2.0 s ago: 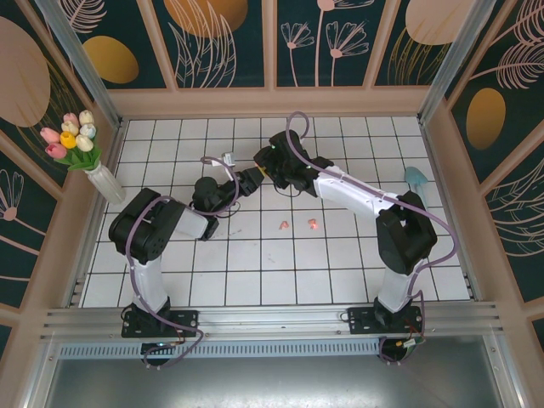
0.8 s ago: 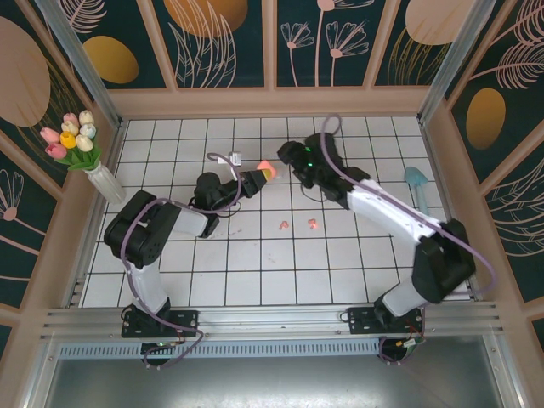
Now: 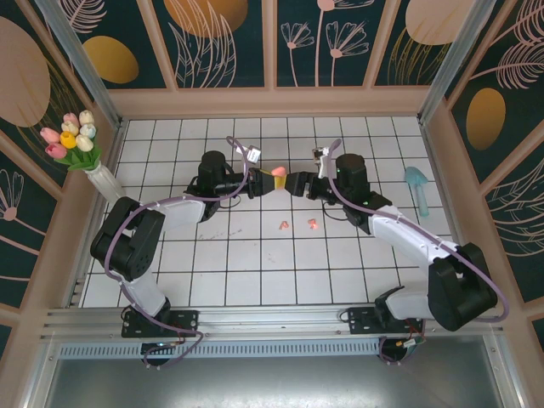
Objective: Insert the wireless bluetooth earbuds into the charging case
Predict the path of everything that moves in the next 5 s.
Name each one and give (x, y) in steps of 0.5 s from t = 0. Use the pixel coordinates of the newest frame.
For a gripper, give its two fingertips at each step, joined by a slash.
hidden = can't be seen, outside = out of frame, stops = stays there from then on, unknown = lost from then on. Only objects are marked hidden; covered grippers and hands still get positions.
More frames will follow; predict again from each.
pink charging case: (279, 176) (280, 176) (279, 175) (279, 174) (279, 173) (278, 170) (276, 165) (271, 159) (269, 157) (268, 157) (270, 153)
robot's left gripper: (280, 178)/(281, 180) (279, 176)/(280, 178) (279, 174)/(280, 176) (279, 174)/(280, 176) (278, 174)/(279, 176) (278, 173)/(279, 175) (275, 167)/(277, 169) (270, 160)/(271, 162) stops
robot's right gripper: (283, 179)/(296, 179) (297, 172)/(307, 175) (296, 171)/(306, 172) (281, 167)/(291, 169) (289, 170)/(298, 173) (295, 175)/(302, 176) (294, 168)/(297, 171) (285, 158)/(287, 162) (279, 154)/(280, 158) (276, 152)/(277, 154) (277, 153)/(277, 153)

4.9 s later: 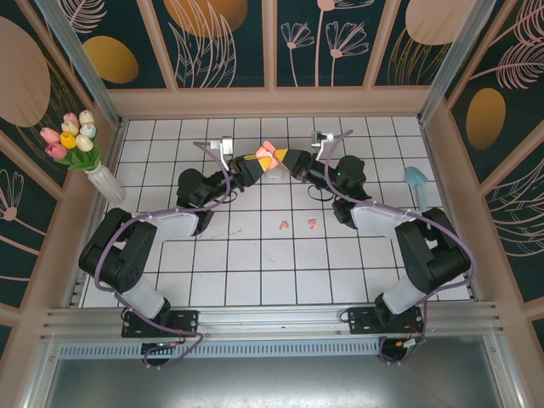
pink charging case: (267, 156) (283, 142) (286, 145) (290, 162) (293, 176) (290, 180) (288, 182) (287, 182) (279, 175) (271, 168) (252, 167)
robot's left gripper: (269, 157)/(270, 159) (266, 158)/(271, 163) (262, 154)/(273, 160) (262, 138)/(277, 146) (271, 157)/(280, 162) (276, 168)/(281, 172) (284, 179)/(286, 182) (285, 183)/(286, 184) (285, 183)/(285, 185) (275, 173)/(278, 176) (245, 172)/(249, 176)
robot's right gripper: (277, 152)/(277, 153) (286, 147)/(286, 148) (292, 151)/(292, 151) (301, 167)/(302, 167) (303, 177)/(303, 176) (298, 181)/(298, 180) (297, 182)/(297, 181) (296, 182)/(297, 182) (294, 182)/(301, 178) (306, 171)/(320, 170) (309, 195)/(323, 202)

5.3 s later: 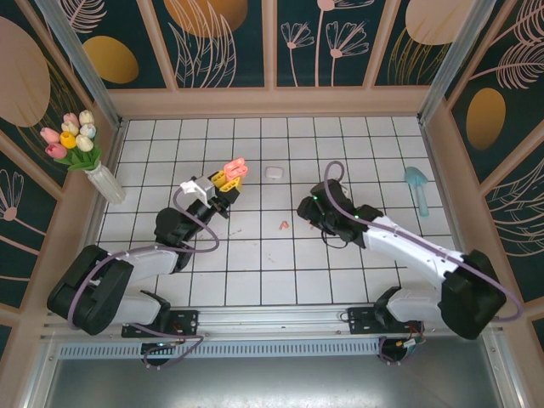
pink charging case: (235, 169) (229, 166) (225, 164) (224, 163) (224, 163) (224, 163) (228, 160) (232, 157) (236, 153) (240, 147) (242, 143)
robot's left gripper: (234, 172)/(239, 177) (228, 169)/(234, 173) (224, 167)/(230, 170) (224, 167)/(230, 170) (224, 167)/(230, 170) (224, 167)/(230, 170) (224, 167)/(231, 170) (226, 168)/(232, 171) (234, 158)/(240, 162) (241, 149)/(246, 153) (242, 147)/(247, 151)
robot's right gripper: (304, 208)/(319, 217) (289, 211)/(304, 219) (280, 217)/(295, 226) (278, 221)/(292, 231) (280, 221)/(290, 228) (278, 214)/(285, 217) (279, 213)/(287, 215) (280, 182)/(288, 185) (275, 136)/(283, 137) (253, 134)/(260, 133) (237, 144)/(243, 142)

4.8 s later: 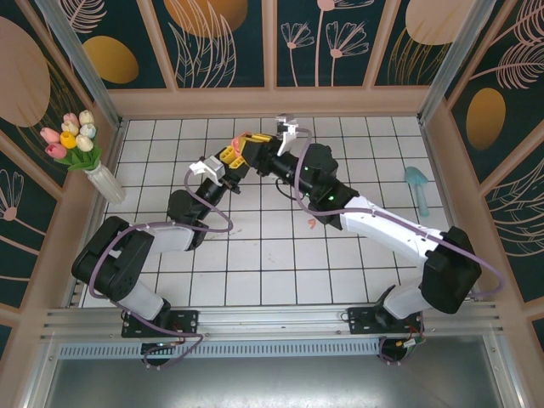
pink charging case: (242, 144) (243, 143) (243, 143) (243, 143) (243, 143) (243, 143) (243, 142) (244, 143) (243, 146) (244, 151) (248, 161)
robot's left gripper: (242, 147)/(247, 151) (242, 147)/(247, 151) (243, 147)/(248, 151) (243, 147)/(248, 151) (243, 147)/(248, 151) (243, 146)/(248, 151) (242, 146)/(248, 150) (243, 146)/(248, 151) (242, 146)/(247, 150) (242, 154)/(247, 158) (247, 166)/(252, 171)
robot's right gripper: (241, 139)/(247, 137) (237, 142)/(242, 140) (239, 144)/(244, 142) (241, 140)/(246, 139) (242, 141)/(247, 140) (241, 143)/(246, 141) (239, 144)/(244, 142) (236, 150)/(247, 145) (250, 145)/(268, 141) (311, 182)/(327, 195) (291, 188)/(304, 195)

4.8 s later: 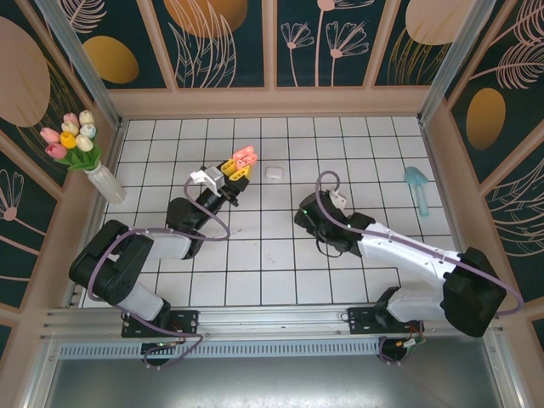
pink charging case: (245, 157) (252, 167) stops
pink earbud: (241, 163) (247, 173) hidden hidden (248, 172) stops
robot's left gripper: (243, 161)/(248, 165) (251, 170)/(255, 175) stops
robot's right gripper: (303, 214)/(319, 223) (277, 163)/(285, 166) (245, 175)/(249, 176) (245, 175)/(248, 177) (255, 169)/(258, 170) (250, 174)/(253, 175) (253, 171)/(254, 172) (257, 168)/(258, 168) (252, 171)/(253, 172) (256, 168)/(257, 169) (257, 167)/(258, 168)

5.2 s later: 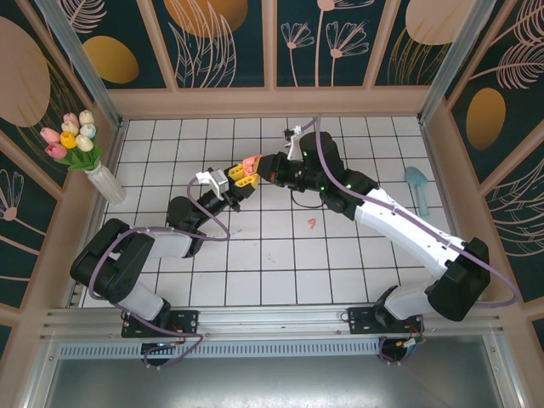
robot's right gripper: (256, 166)/(256, 167) (253, 167)/(253, 167) (271, 157)/(274, 158) (310, 217)/(328, 227) (307, 221)/(327, 225) (307, 220)/(323, 222) (306, 220)/(319, 221) (306, 219)/(317, 220) (307, 220)/(317, 221) (309, 220)/(317, 221) (306, 209)/(312, 210)

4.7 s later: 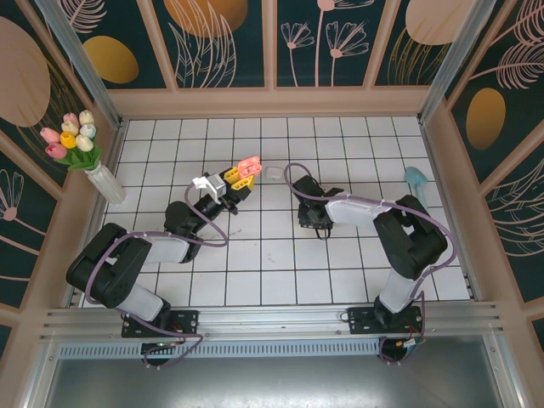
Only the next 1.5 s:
pink charging case: (249, 167) (250, 161) (252, 156) (253, 151)
pink earbud: (245, 173) (246, 167) (247, 162) (248, 157)
robot's left gripper: (248, 170)/(252, 175) (248, 169)/(252, 174) (250, 163)/(255, 169) (252, 154)/(256, 160)
robot's right gripper: (309, 219)/(316, 220) (302, 199)/(308, 199) (285, 139)/(292, 138) (268, 127)/(275, 125)

